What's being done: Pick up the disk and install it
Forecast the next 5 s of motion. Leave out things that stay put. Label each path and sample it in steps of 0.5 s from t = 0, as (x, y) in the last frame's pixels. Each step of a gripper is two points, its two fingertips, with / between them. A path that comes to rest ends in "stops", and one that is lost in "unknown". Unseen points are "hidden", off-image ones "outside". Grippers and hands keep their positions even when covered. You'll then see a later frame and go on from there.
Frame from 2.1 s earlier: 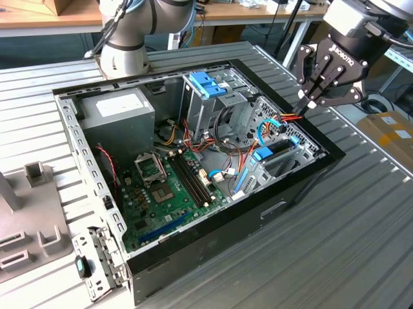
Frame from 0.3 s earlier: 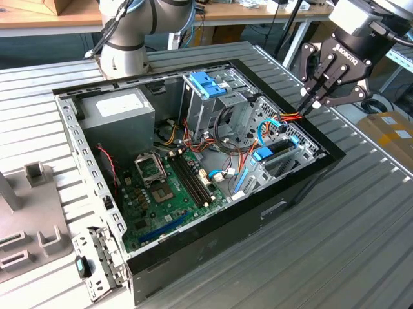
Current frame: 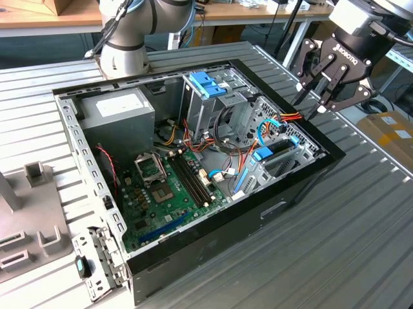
gripper: (299, 106)/(307, 114) (297, 104)/(309, 116) (297, 105)/(310, 118) (297, 106)/(311, 119) (299, 106)/(313, 118) (302, 106)/(316, 117) (302, 106)/(316, 117) (301, 107)/(315, 119) stops

